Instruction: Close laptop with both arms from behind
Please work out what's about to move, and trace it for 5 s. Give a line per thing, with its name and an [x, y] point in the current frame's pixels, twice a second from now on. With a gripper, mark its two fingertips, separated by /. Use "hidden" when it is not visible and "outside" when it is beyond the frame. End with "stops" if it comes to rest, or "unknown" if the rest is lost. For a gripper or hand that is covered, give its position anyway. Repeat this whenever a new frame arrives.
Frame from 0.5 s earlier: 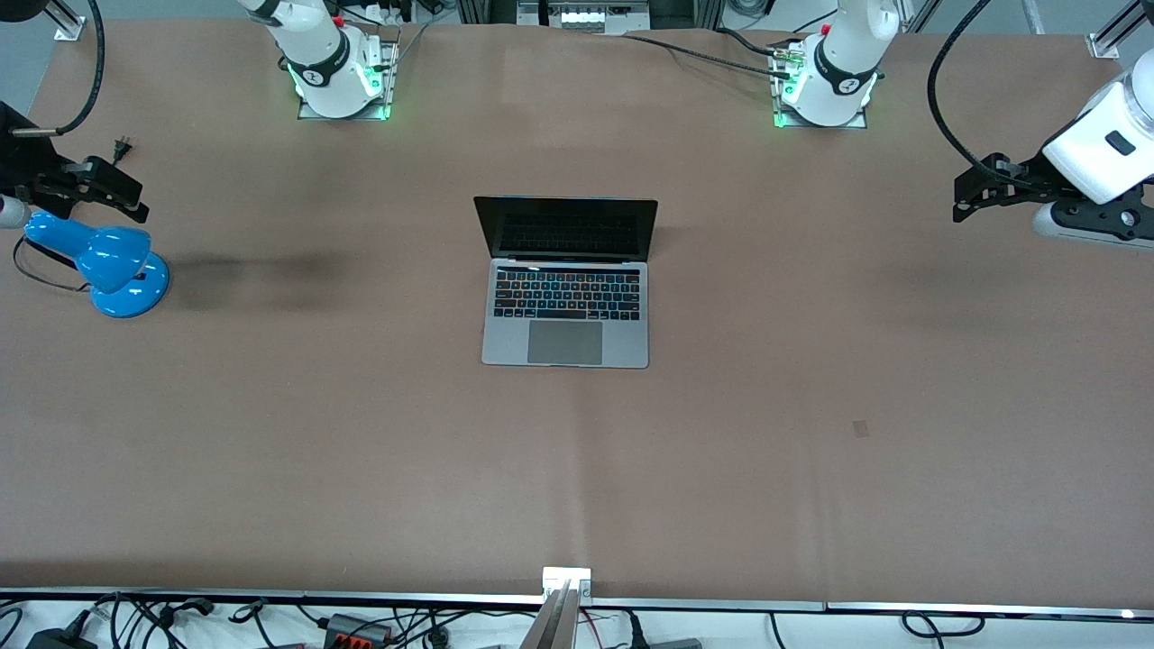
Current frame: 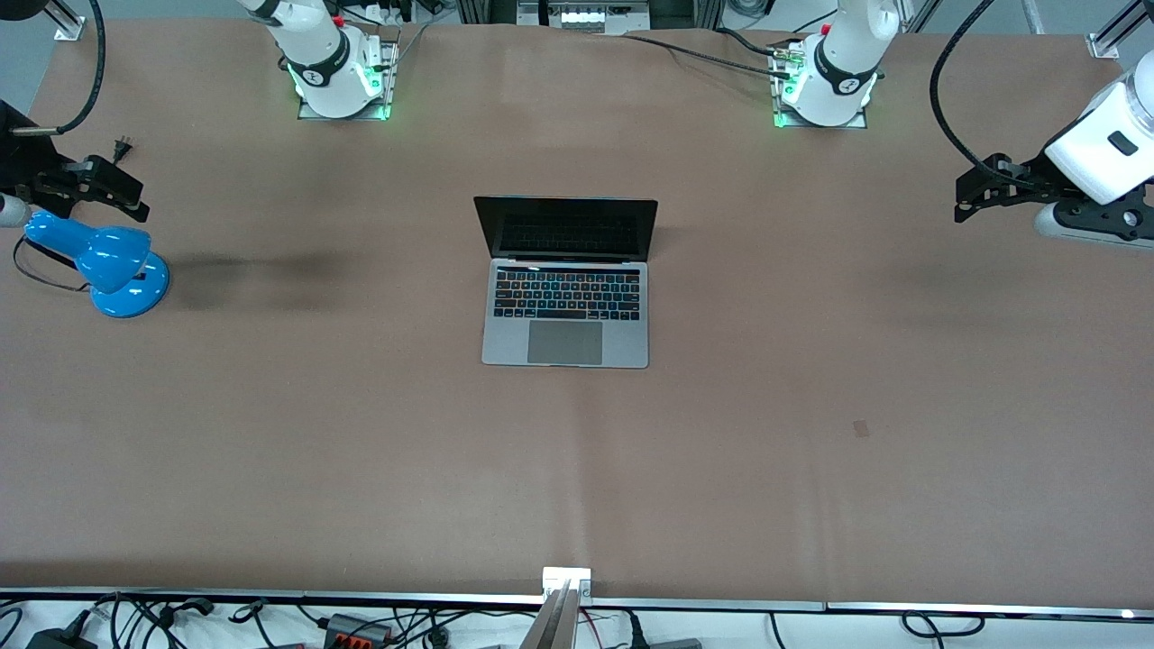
silver laptop: [566, 281] [566, 281] [566, 281] [566, 281] [566, 281] [566, 281] [566, 281] [566, 281] [566, 285] [566, 295] [566, 307]
robot's left gripper: [959, 216]/[1035, 228] [959, 217]/[1036, 228] [958, 216]/[1035, 227] [946, 202]/[1018, 213] [918, 196]/[954, 204] [820, 157]/[821, 157] [735, 105]/[736, 106] [679, 122]/[680, 122] [652, 149]/[653, 150] [633, 184]/[634, 184] [621, 231]/[622, 231]
robot's right gripper: [71, 214]/[143, 217] [113, 223]/[153, 224] [153, 227]/[154, 227] [212, 230]/[213, 230] [294, 213]/[295, 213] [364, 177]/[365, 177] [442, 168]/[442, 168] [492, 173]/[492, 173] [498, 193]/[498, 192] [499, 218]/[499, 218] [501, 244]/[502, 244]

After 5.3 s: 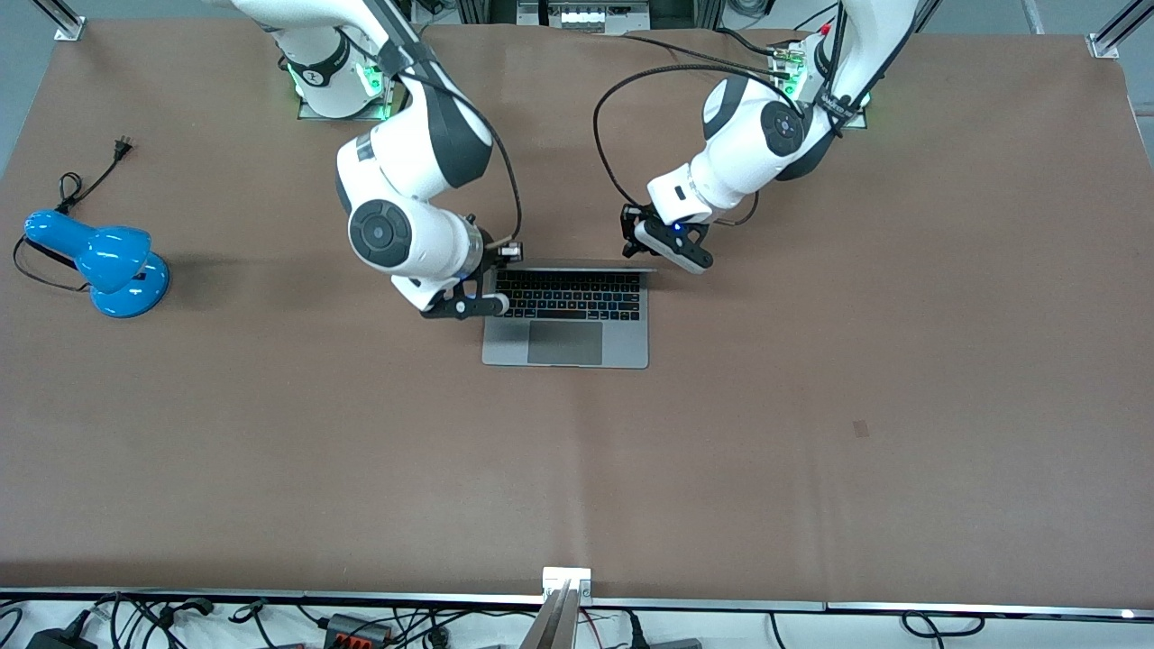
robot's left gripper: [623, 253]/[623, 253] [617, 274]/[617, 274] [619, 299]/[619, 300] [616, 314]/[616, 314] [616, 316]/[617, 316] [639, 326]/[639, 327] [687, 315]/[687, 315] [780, 314]/[793, 329] [846, 283]/[892, 318] [921, 249]/[986, 271] [959, 262]/[1036, 266]
robot's right gripper: [501, 261]/[502, 261] [501, 301]/[502, 301] [506, 332]/[507, 332] [508, 340]/[509, 340] [511, 343]/[511, 343] [498, 352]/[498, 352] [423, 344]/[425, 344] [353, 340]/[395, 344] [239, 338]/[300, 348] [101, 334]/[164, 341] [58, 313]/[127, 316]

